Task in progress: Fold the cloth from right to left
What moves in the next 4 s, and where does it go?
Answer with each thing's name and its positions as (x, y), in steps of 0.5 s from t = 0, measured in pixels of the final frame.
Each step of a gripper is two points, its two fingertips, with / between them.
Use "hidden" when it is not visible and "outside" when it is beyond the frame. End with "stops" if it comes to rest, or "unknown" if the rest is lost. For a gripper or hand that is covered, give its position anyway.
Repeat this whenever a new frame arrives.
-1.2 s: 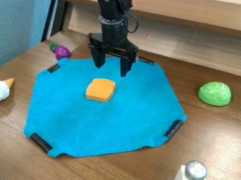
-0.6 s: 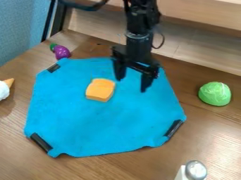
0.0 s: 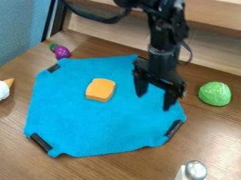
blue cloth: (103, 106) (103, 106) (104, 106) (106, 107) (100, 105) (91, 102) (86, 99) (81, 97) (78, 96)
orange toy bread slice: (101, 90) (101, 90) (101, 90) (104, 91) (105, 92) (105, 92) hidden hidden hidden
black robot gripper: (140, 96)/(166, 110) (157, 116)/(184, 134) (160, 126)/(182, 141) (167, 130)/(177, 137) (156, 105)/(162, 109) (122, 75)/(128, 78) (96, 72)/(102, 75) (75, 75)/(80, 78) (63, 77)/(68, 79)

